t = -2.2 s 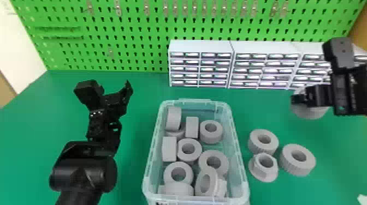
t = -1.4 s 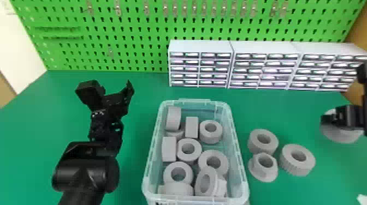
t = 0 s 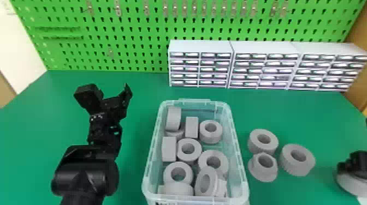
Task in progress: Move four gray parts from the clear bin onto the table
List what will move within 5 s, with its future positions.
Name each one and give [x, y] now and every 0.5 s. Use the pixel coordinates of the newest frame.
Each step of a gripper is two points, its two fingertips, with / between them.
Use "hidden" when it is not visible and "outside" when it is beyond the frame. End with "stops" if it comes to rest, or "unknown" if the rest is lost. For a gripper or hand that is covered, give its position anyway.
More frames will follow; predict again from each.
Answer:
gray bearing ring: [357, 179] [350, 181] [343, 183] [339, 183] stops
robot's left gripper: [104, 90]/[127, 85] [105, 91]/[128, 86] [105, 92]/[128, 86] [105, 93]/[128, 87] [104, 93]/[127, 87] [103, 93]/[126, 88] [103, 93]/[126, 87] [104, 93]/[126, 87] [104, 88]/[128, 83] [100, 78]/[125, 78] [98, 80]/[123, 80]
robot's right gripper: [341, 171]/[349, 173] [334, 176]/[341, 178] [323, 175]/[334, 179] [313, 167]/[333, 173] [313, 139]/[333, 142] [309, 120]/[328, 124] [314, 110]/[333, 114] [328, 96]/[349, 98] [339, 92]/[364, 93] [345, 93]/outside [347, 94]/outside

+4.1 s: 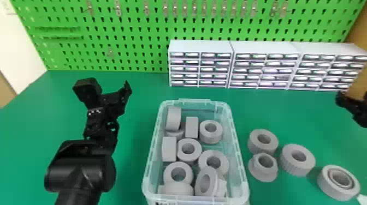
robot's left gripper: [103, 86]/[127, 82] [101, 78]/[126, 78] [97, 81]/[122, 80] [96, 83]/[121, 81] [101, 80]/[126, 78] [107, 79]/[131, 78] [111, 82]/[135, 80] [113, 83]/[136, 82] stops
robot's right gripper: [342, 91]/[366, 92] [347, 92]/outside [342, 95]/[366, 95] [310, 95]/[330, 93] [300, 92]/[319, 90] [275, 91]/[293, 88] [270, 90]/[288, 86] [273, 88]/[290, 84] [271, 88]/[289, 84] [274, 86]/[292, 82] [281, 82]/[300, 79]

